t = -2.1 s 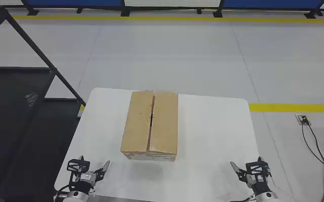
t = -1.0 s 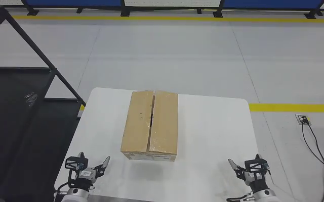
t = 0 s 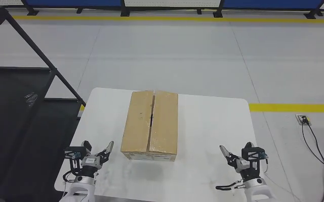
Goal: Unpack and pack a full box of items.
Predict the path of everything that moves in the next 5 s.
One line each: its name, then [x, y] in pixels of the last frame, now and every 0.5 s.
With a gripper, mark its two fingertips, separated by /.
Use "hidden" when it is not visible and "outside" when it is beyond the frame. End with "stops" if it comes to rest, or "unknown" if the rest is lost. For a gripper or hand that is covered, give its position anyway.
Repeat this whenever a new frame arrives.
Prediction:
brown cardboard box: [150, 126] [150, 126] [151, 126] [154, 126] [160, 127] [163, 127] [165, 127] [168, 126] [172, 124] stops
robot's left gripper: [85, 142]/[114, 142] [91, 137]/[117, 134] [94, 137]/[121, 135] [103, 138]/[130, 139] [115, 139]/[141, 143] [122, 140]/[148, 147] [130, 140]/[155, 150] [138, 138]/[163, 151] [146, 136]/[170, 151] [131, 132]/[157, 143] [94, 131]/[120, 131]
robot's right gripper: [219, 147]/[249, 144] [216, 134]/[246, 135] [211, 138]/[240, 136] [206, 140]/[235, 135] [208, 141]/[237, 137] [210, 144]/[240, 139] [214, 146]/[244, 141] [220, 148]/[250, 146] [222, 149]/[252, 147] [218, 149]/[249, 146] [198, 155]/[229, 142]

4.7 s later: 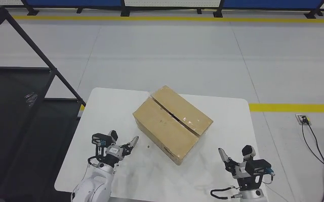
brown cardboard box: [172, 124] [172, 124] [172, 124] [172, 123] [174, 120] [175, 119] [176, 118] stops
robot's left gripper: [113, 131]/[139, 137] [88, 131]/[113, 129] stops
robot's right gripper: [218, 149]/[249, 146] [184, 162]/[213, 144] [173, 165]/[201, 147] [177, 156]/[207, 143] [185, 148]/[214, 140] [186, 147]/[214, 136] [184, 148]/[211, 136] [189, 140]/[217, 132] [197, 138]/[226, 131] [204, 131]/[232, 128] [214, 103]/[229, 111]

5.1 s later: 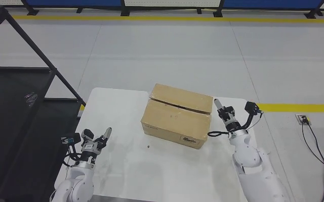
brown cardboard box: [177, 116] [177, 116] [176, 116] [169, 116] [163, 117] stops
robot's left gripper: [87, 131]/[112, 128] [87, 131]/[112, 128] [87, 131]/[112, 128] [87, 131]/[112, 128] [87, 131]/[112, 128] [84, 127]/[112, 124] [101, 122]/[128, 124] [103, 124]/[129, 126] [98, 125]/[125, 126] [91, 120]/[119, 121] [96, 116]/[124, 126]
robot's right gripper: [215, 99]/[227, 109] [213, 99]/[225, 108] [209, 89]/[215, 102] [199, 89]/[206, 101] [191, 91]/[199, 101] [204, 93]/[210, 102] [203, 102]/[213, 107] [196, 109]/[200, 110] [197, 112]/[196, 111] [199, 131]/[193, 121] [196, 158]/[190, 137]

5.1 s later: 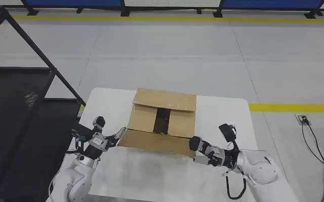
robot's left gripper: [99, 117]/[127, 129] [111, 129]/[135, 149] [112, 130]/[136, 149] [112, 130]/[136, 149] [112, 130]/[136, 148] [115, 130]/[139, 149] [116, 132]/[140, 151] [116, 133]/[140, 151] [115, 134]/[139, 151] [100, 130]/[127, 142] [89, 125]/[118, 129]
robot's right gripper: [195, 161]/[190, 140] [185, 160]/[185, 143] [195, 117]/[187, 119] [197, 111]/[189, 116] [193, 103]/[187, 117] [194, 88]/[187, 104] [193, 72]/[189, 88] [188, 68]/[191, 83] [184, 72]/[192, 87] [188, 71]/[194, 87] [203, 71]/[204, 86]

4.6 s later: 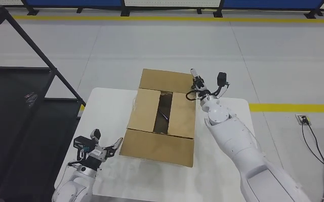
brown cardboard box: [161, 120] [161, 120] [160, 120] [160, 120] [156, 120] [153, 122] stops
clear tape strip: [134, 105] [133, 105] [132, 106] [128, 109] [125, 110] stops
robot's left gripper: [95, 130]/[124, 139] [90, 123]/[119, 127] [102, 116]/[129, 123] [101, 120]/[128, 129] [95, 122]/[122, 129] [94, 123]/[122, 130] [89, 123]/[116, 130] [83, 135]/[110, 140] [80, 119]/[112, 126] [84, 116]/[115, 125] [89, 101]/[117, 110]
robot's right gripper: [192, 69]/[196, 85] [203, 74]/[204, 90] [197, 83]/[196, 99] [193, 86]/[192, 101] [189, 95]/[189, 108] [186, 108]/[185, 118] [197, 97]/[192, 106] [191, 97]/[186, 106] [184, 108]/[178, 111] [184, 109]/[178, 112] [196, 113]/[188, 113]

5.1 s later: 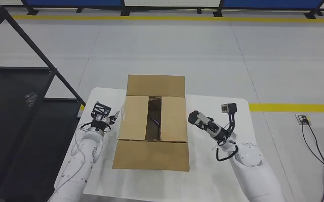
clear tape strip: [123, 112] [123, 112] [123, 111] [122, 109] [120, 106] [115, 104] [115, 104] [114, 103] [112, 102] [110, 105] [107, 111]
robot's left gripper: [94, 102]/[120, 112] [93, 100]/[120, 109] [101, 96]/[125, 107] [101, 94]/[126, 104] [89, 95]/[117, 100] [82, 105]/[111, 111] [83, 112]/[111, 119] [96, 99]/[122, 108] [87, 92]/[115, 96] [75, 100]/[105, 101] [63, 114]/[94, 112]
robot's right gripper: [199, 114]/[190, 114] [205, 116]/[195, 116] [207, 118]/[197, 118] [207, 120]/[198, 119] [208, 119]/[198, 119] [205, 115]/[195, 116] [204, 113]/[194, 114] [208, 116]/[197, 116] [210, 117]/[199, 117] [208, 115]/[197, 115] [204, 112]/[194, 113]

